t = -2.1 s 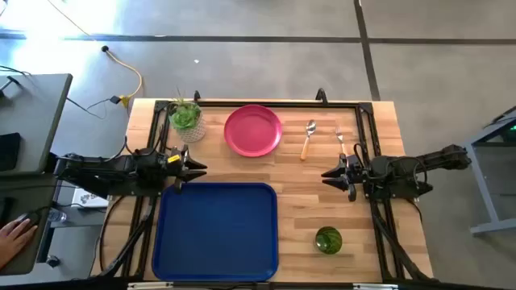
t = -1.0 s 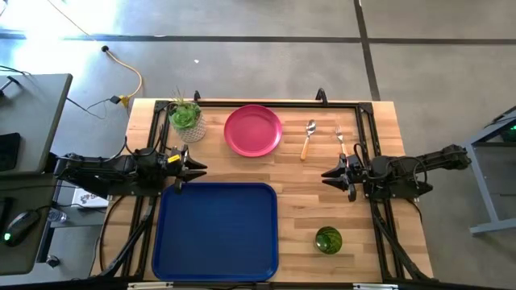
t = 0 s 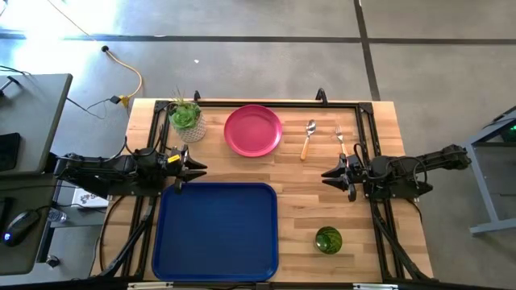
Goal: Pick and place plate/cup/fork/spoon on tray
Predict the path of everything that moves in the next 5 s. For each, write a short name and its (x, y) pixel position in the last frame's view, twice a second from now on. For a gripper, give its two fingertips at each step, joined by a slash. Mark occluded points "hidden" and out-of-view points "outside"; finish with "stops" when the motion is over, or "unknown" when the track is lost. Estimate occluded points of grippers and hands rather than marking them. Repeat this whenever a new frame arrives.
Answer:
robot's right gripper: (322, 181)/(321, 176) (322, 181)/(321, 176) (322, 181)/(321, 176) (322, 181)/(321, 176) (322, 178)/(321, 174) (324, 171)/(322, 170) (335, 164)/(331, 162) (338, 166)/(337, 163) (334, 187)/(337, 185) (336, 214)/(339, 211) (332, 229)/(335, 226)

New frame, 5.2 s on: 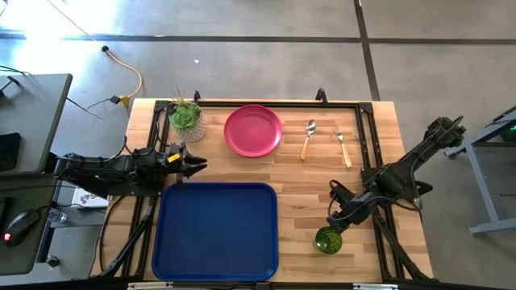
green glass cup: (328, 240) (328, 240) (328, 240) (328, 240) (326, 238) (321, 233) (299, 211) (277, 176) (276, 167) (273, 186) (270, 192)
robot's right gripper: (331, 227)/(334, 224) (333, 225)/(337, 221) (332, 230)/(336, 225) (330, 230)/(334, 225) (330, 229)/(332, 227) (329, 227)/(329, 227) (308, 204)/(308, 204) (292, 168)/(292, 168) (289, 160)/(289, 160) (280, 179)/(280, 179) (273, 192)/(273, 192)

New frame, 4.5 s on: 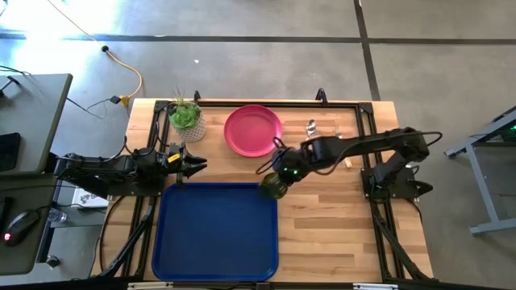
green glass cup: (273, 186) (270, 192) (267, 198) (265, 201) stops
robot's right gripper: (280, 179)/(280, 179) (273, 192)/(273, 192) (272, 193)/(272, 193) (272, 195)/(272, 195) (272, 196)/(272, 196) (271, 195)/(271, 195) (270, 194)/(272, 193) (269, 194)/(271, 192) (266, 190)/(269, 188) (262, 175)/(265, 172) (286, 176)/(290, 174)

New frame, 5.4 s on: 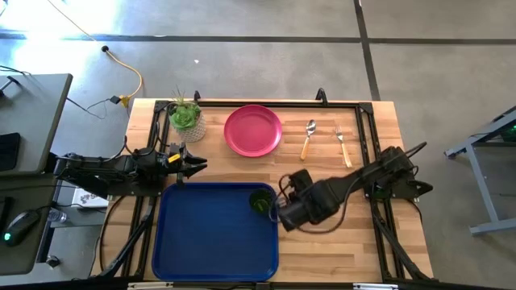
green glass cup: (261, 201) (261, 201) (261, 201) (261, 201) (261, 201) (261, 201) (261, 201) (264, 201) (273, 201) (288, 201) (299, 200)
blue tray: (216, 231) (216, 231) (216, 231) (216, 231) (216, 231) (216, 231) (216, 231) (218, 231) (226, 230) (240, 230) (250, 231)
robot's right gripper: (296, 195)/(300, 193) (306, 218)/(310, 217) (295, 230)/(299, 229) (281, 227)/(289, 226) (273, 228)/(282, 227) (272, 238)/(280, 236) (274, 239)/(278, 238) (278, 238)/(279, 238) (285, 240)/(287, 240) (302, 239)/(304, 239) (311, 240)/(313, 240)

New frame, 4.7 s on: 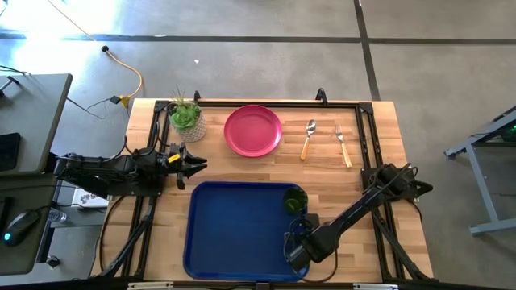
green glass cup: (295, 201) (301, 200) (307, 200) (311, 200) (311, 200) (311, 200) (311, 200) hidden hidden (311, 200) (311, 200)
blue tray: (247, 230) (253, 231) (258, 231) stops
robot's left gripper: (207, 162)/(207, 166) (207, 162)/(207, 166) (207, 162)/(207, 166) (207, 162)/(207, 166) (207, 162)/(207, 166) (207, 162)/(207, 166) (205, 158)/(205, 162) (201, 148)/(201, 153) (217, 142)/(218, 148) (225, 126)/(227, 132) (231, 111)/(234, 120)
robot's right gripper: (306, 239)/(308, 239) (313, 238)/(315, 238) (321, 239)/(323, 239) (321, 239)/(324, 239) (321, 239)/(324, 239) (322, 238)/(326, 238) (304, 237)/(308, 237) (292, 206)/(295, 205) (289, 173)/(293, 172) (306, 130)/(310, 128) (320, 109)/(323, 107)

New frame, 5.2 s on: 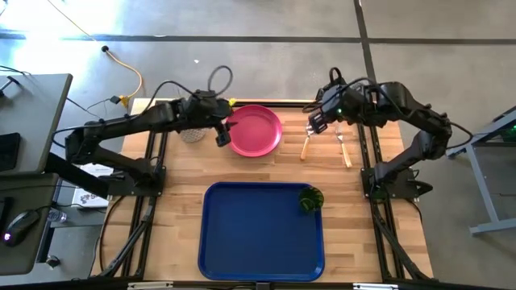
pink plate: (253, 130) (253, 130) (253, 130) (253, 130) (253, 130) (253, 129) (255, 134) (258, 138) (262, 156) (261, 183) (256, 200)
robot's left gripper: (235, 114)/(238, 123) (245, 139)/(244, 149) (249, 148)/(248, 156) (251, 152)/(250, 161) (251, 152)/(251, 158) (251, 155)/(251, 155) (254, 158)/(254, 158) (256, 164)/(256, 164) (252, 183)/(252, 183) (239, 208)/(239, 208) (226, 231)/(226, 231)

